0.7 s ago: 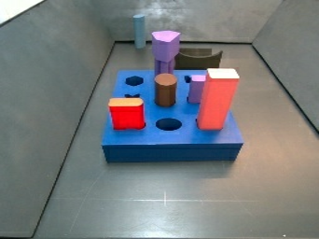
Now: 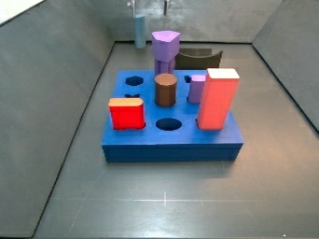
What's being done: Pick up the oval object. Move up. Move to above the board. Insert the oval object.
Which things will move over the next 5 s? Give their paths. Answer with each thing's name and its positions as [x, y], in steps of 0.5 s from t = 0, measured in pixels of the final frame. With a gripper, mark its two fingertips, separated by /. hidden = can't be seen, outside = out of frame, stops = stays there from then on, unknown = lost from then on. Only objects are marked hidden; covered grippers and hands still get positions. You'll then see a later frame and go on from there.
light blue oval peg: [140, 31] [140, 31] [140, 31] [140, 31] [141, 31] [143, 31] [144, 30] [144, 19] [146, 9] [148, 1] [150, 1]
gripper: [164, 17]/[137, 18] [157, 14]/[134, 18] [152, 17]/[133, 23] [153, 26]/[135, 32] [148, 28]/[140, 31] [149, 27]/[141, 30] [150, 28]/[142, 31] [150, 16]/[141, 19] [152, 3]/[144, 6] outside outside

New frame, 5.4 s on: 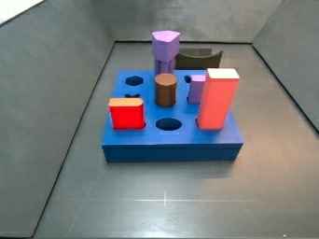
light blue oval peg: hidden hidden hidden hidden hidden hidden hidden [169, 11] [183, 42] [170, 79] [167, 91]
gripper: outside outside outside outside outside outside outside outside [204, 45]/[177, 46] [185, 80]/[160, 82] [183, 101]/[159, 103]

